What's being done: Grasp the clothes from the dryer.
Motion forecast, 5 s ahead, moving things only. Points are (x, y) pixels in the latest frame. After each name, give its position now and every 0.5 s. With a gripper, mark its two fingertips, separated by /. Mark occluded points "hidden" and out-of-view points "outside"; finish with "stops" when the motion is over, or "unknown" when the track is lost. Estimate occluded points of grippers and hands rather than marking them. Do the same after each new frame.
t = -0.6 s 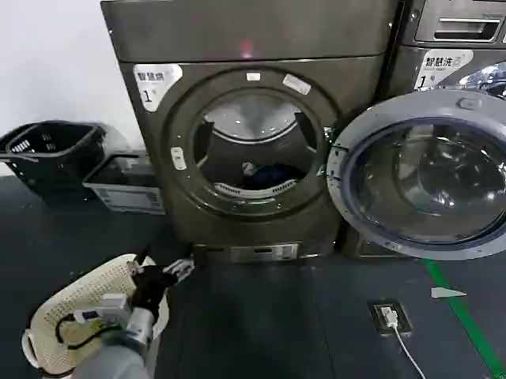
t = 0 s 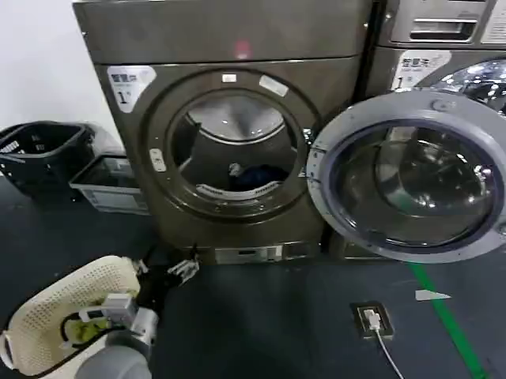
dark blue cloth: (259, 178) (245, 179) (232, 179) (227, 180) (227, 187) (227, 196) (226, 206) (225, 214) stops
black two-finger gripper: (153, 246)/(195, 245) (155, 245)/(197, 245) (156, 244)/(198, 244) (155, 241)/(197, 242) (154, 238)/(197, 240) (154, 237)/(197, 238) (155, 235)/(198, 236) (161, 226)/(198, 228) (179, 211)/(208, 216) (203, 196)/(226, 205) (209, 200)/(228, 208)

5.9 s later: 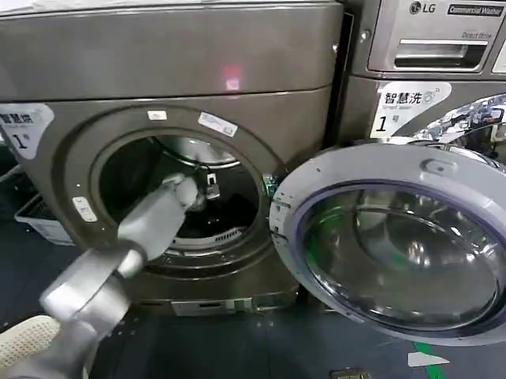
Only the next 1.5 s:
dark blue cloth: (226, 215) (216, 202) (205, 189) (197, 179)
black two-finger gripper: (212, 213)/(223, 218) (203, 201)/(212, 204) (194, 189)/(201, 191) (187, 180)/(193, 180)

